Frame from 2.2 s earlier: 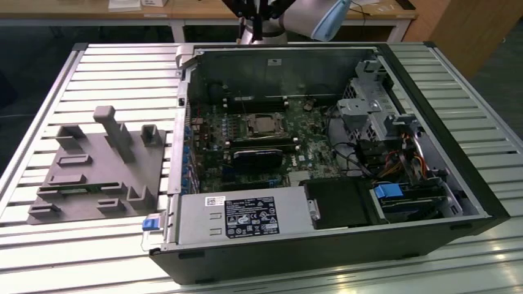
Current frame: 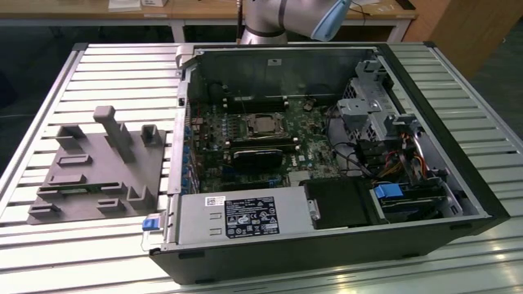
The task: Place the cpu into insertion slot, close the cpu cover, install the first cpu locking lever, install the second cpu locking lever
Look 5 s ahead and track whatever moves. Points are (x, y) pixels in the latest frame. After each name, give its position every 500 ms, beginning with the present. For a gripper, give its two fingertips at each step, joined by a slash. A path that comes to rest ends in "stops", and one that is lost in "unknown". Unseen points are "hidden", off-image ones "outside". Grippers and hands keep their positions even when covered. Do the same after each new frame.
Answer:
gripper: outside outside outside outside outside (261, 2)/(261, 2) (261, 8)/(260, 8) (260, 14)/(260, 14) (260, 18)/(260, 18) (260, 25)/(260, 25) (260, 29)/(259, 29)

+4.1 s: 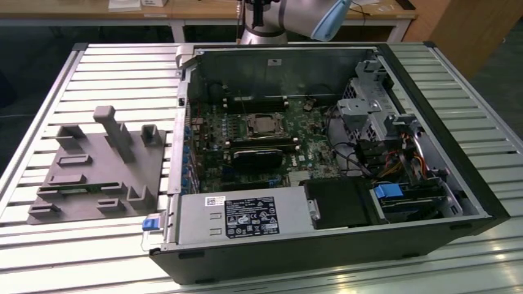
gripper: (260, 22)/(260, 22) (260, 26)/(260, 26) (260, 29)/(259, 29) (260, 33)/(259, 33) (259, 37)/(259, 37) (259, 40)/(259, 40) (259, 44)/(259, 44) (259, 46)/(258, 46) (259, 49)/(258, 49) (259, 51)/(258, 51) (258, 56)/(258, 56)

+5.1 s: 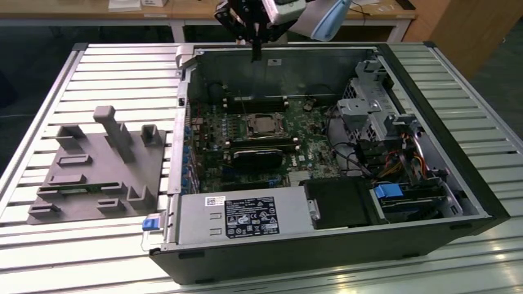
gripper: (258, 57)/(258, 57) (258, 61)/(258, 61) (258, 65)/(258, 65) (258, 69)/(257, 69) (257, 73)/(257, 73) (257, 77)/(257, 77) (257, 81)/(256, 81) (256, 83)/(256, 83) (255, 86)/(255, 86) (255, 90)/(255, 90) (255, 93)/(254, 93)

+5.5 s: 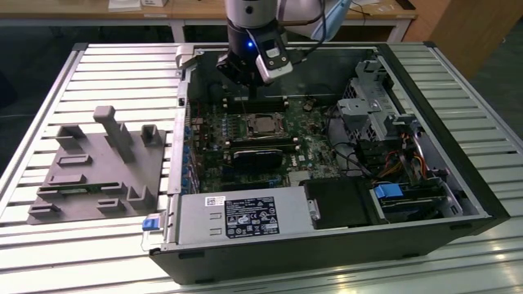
gripper: (254, 96)/(254, 96) (254, 97)/(254, 97) (254, 97)/(254, 97) (254, 100)/(254, 100) (254, 103)/(254, 103) (253, 105)/(253, 105) (252, 106)/(252, 106) (252, 107)/(252, 107) (253, 109)/(252, 109) (253, 112)/(253, 112) (254, 114)/(254, 114)

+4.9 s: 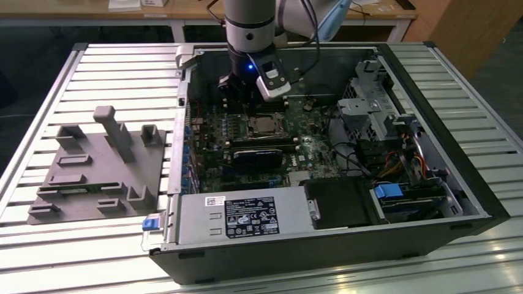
thin metal CPU locking lever: (244, 110) (245, 113) (245, 115) (246, 117) (246, 118) (246, 119) stops
gripper: (254, 114)/(254, 114) (255, 115)/(255, 115) (255, 117)/(255, 117) (255, 118)/(255, 118) (255, 119)/(255, 119) (255, 120)/(255, 120) (255, 121)/(255, 121) stops

